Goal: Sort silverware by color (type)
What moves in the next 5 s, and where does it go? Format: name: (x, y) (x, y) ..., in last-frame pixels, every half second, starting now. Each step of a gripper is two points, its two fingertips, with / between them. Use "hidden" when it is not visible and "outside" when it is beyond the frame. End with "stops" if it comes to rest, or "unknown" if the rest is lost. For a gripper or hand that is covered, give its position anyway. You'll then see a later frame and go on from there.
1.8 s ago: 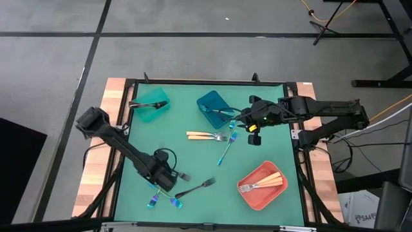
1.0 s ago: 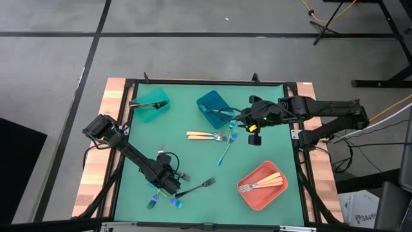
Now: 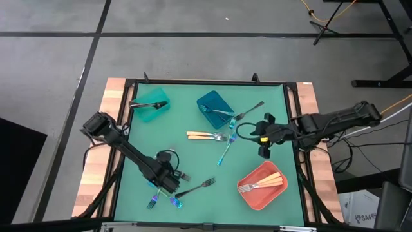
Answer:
pink-handled fork: hidden (183, 144) (200, 137) (206, 134) (206, 134) (205, 134) (205, 135) (207, 136) (210, 136) (228, 141) (246, 145)
robot's left gripper: (162, 170)/(165, 171) (181, 156)/(184, 157) (200, 147)/(202, 149) (206, 141)/(208, 142) (206, 140)/(208, 142) (206, 140)/(208, 142) (206, 140)/(209, 142) (206, 140)/(209, 142) (207, 143)/(210, 146) stops
robot's right gripper: (250, 139)/(251, 135) (238, 145)/(239, 141) (225, 144)/(225, 140) (216, 141)/(217, 137) (206, 134)/(208, 131) (201, 137)/(202, 134) (202, 136)/(202, 135) (202, 136)/(202, 135) (207, 136)/(207, 136) (224, 135)/(224, 134) (247, 144)/(247, 143)

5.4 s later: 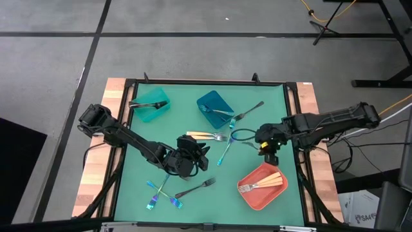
pink-handled fork: (260, 149) (269, 162) (278, 176) (281, 183) (276, 183) (270, 183) (265, 185) (263, 187) stops
robot's right gripper: (259, 154)/(259, 154) (269, 166)/(269, 166) (280, 185)/(280, 185) (280, 186)/(280, 185) (271, 183)/(271, 182) (270, 183)/(270, 182) (270, 184)/(269, 181) (270, 184)/(268, 180) (271, 183)/(270, 179) (265, 171)/(263, 167) (263, 158)/(261, 154)

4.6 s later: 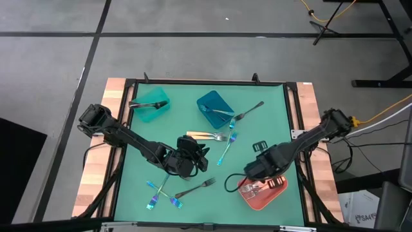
robot's right gripper: (264, 168)/(263, 164) (263, 156)/(262, 152) (260, 139)/(259, 135) (257, 122)/(256, 118) (249, 112)/(248, 109) (248, 111)/(247, 108) (247, 115)/(247, 112) (247, 115)/(247, 112) (247, 115)/(247, 113) stops

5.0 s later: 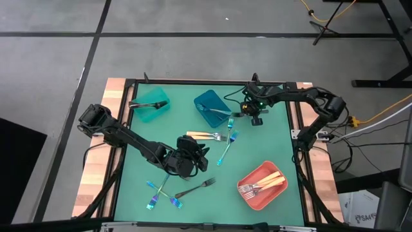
black metal fork: (250, 113) (255, 110) (254, 104) (243, 97) (235, 100) (227, 107) (217, 116) (216, 117) stops
robot's left gripper: (206, 145)/(210, 148) (206, 145)/(210, 148) (206, 144)/(209, 147) (206, 141)/(210, 144) (207, 135)/(211, 137) (208, 134)/(212, 137) (215, 132)/(218, 136) (215, 125)/(218, 129) (213, 120)/(217, 123) (214, 117)/(218, 120) (216, 117)/(219, 119)
robot's right gripper: (249, 115)/(249, 115) (253, 111)/(253, 111) (253, 104)/(253, 104) (240, 95)/(240, 95) (234, 98)/(234, 98) (225, 105)/(225, 105) (217, 114)/(217, 114) (216, 113)/(216, 113) (213, 114)/(213, 114) stops

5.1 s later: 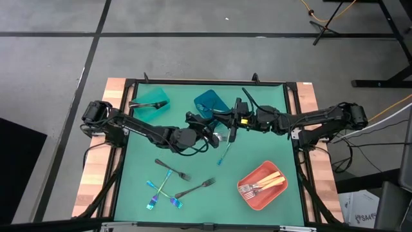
black metal fork: (213, 117) (213, 117) (213, 117) (213, 118) (213, 118) (214, 118) (207, 112) (181, 105) (155, 99) hidden hidden
robot's left gripper: (216, 117)/(219, 119) (218, 118)/(218, 118) (218, 118)/(218, 118) (218, 120)/(218, 120) (218, 121)/(218, 121) (218, 121)/(218, 121) (214, 111)/(214, 111) (177, 90)/(177, 90) (150, 94)/(150, 94) (139, 105)/(139, 105) (134, 106)/(134, 106)
robot's right gripper: (213, 116)/(213, 116) (213, 115)/(213, 115) (213, 116)/(213, 116) (213, 116)/(213, 116) (212, 121)/(213, 117) (223, 117)/(224, 113) (230, 122)/(232, 118) (230, 125)/(231, 121) stops

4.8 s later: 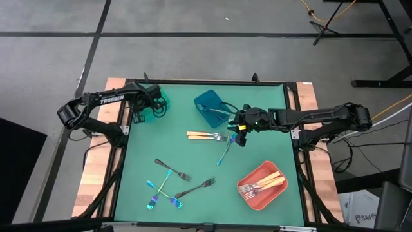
robot's left gripper: (134, 107)/(134, 107) (137, 103)/(137, 103) (138, 102)/(138, 102) (138, 101)/(139, 104) (141, 97)/(141, 100) (158, 100)/(159, 102) (170, 122)/(171, 125) (173, 141)/(174, 144) (170, 152)/(171, 155) (171, 150)/(172, 156) (170, 158)/(170, 164)

